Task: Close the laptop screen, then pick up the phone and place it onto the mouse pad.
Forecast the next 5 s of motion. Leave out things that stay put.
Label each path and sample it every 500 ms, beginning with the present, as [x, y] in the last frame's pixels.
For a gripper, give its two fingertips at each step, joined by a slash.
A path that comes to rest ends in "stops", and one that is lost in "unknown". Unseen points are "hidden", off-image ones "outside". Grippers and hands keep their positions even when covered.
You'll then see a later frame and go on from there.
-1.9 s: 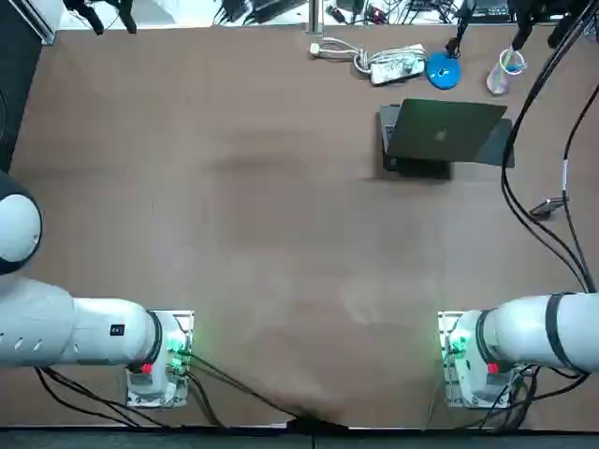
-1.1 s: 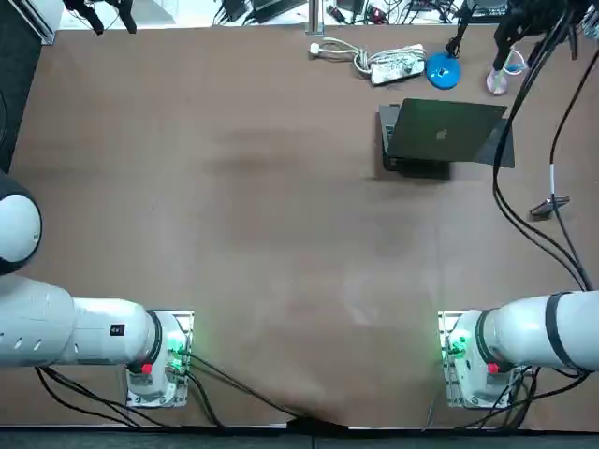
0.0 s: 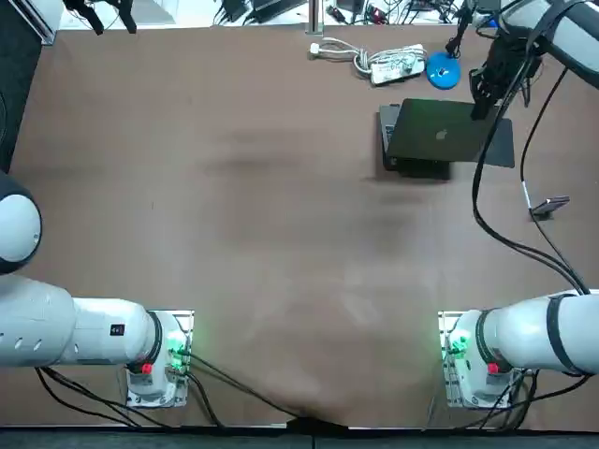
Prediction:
dark grey laptop: [440, 131] [438, 129] [434, 121] [427, 124] [423, 131] stops
right gripper: [476, 118]/[493, 109] [463, 114]/[479, 105] [453, 110]/[467, 101] [445, 109]/[456, 99] [454, 104]/[462, 95] [487, 111]/[495, 99] [527, 125]/[536, 108] [546, 145]/[550, 124] [553, 167]/[551, 144] [560, 190]/[552, 163] [564, 206]/[555, 177]

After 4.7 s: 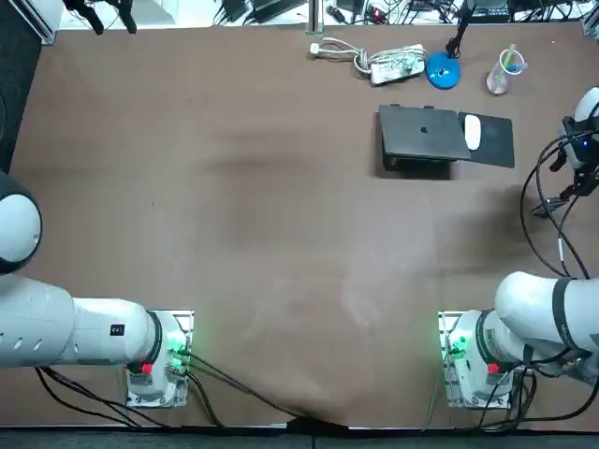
small lavender folding phone: [549, 206] [549, 206] [549, 206] [549, 206] [544, 194] [529, 160] [517, 139] [510, 132] [502, 124] [499, 124] [498, 128]
right gripper: [563, 197]/[552, 169] [565, 210]/[556, 181] [565, 217]/[558, 189] [560, 212]/[556, 193] [552, 199]/[549, 185] [536, 166]/[534, 153] [523, 145]/[521, 134] [514, 137]/[512, 126] [504, 129]/[503, 118] [501, 130]/[500, 118] [501, 135]/[505, 115]

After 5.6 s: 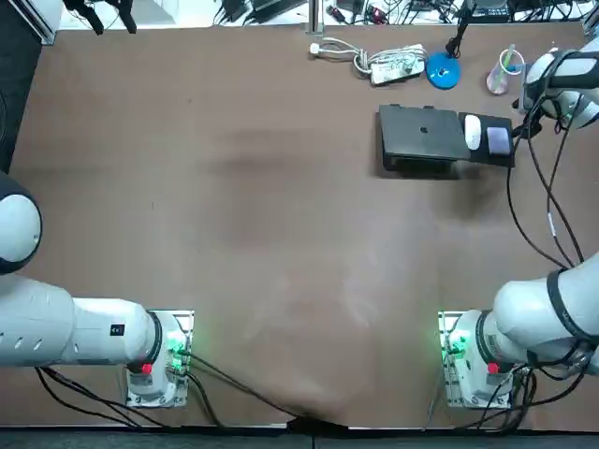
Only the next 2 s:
right gripper: [513, 135]/[514, 105] [525, 112]/[530, 82] [534, 82]/[545, 58] [527, 56]/[546, 41] [512, 34]/[541, 27]

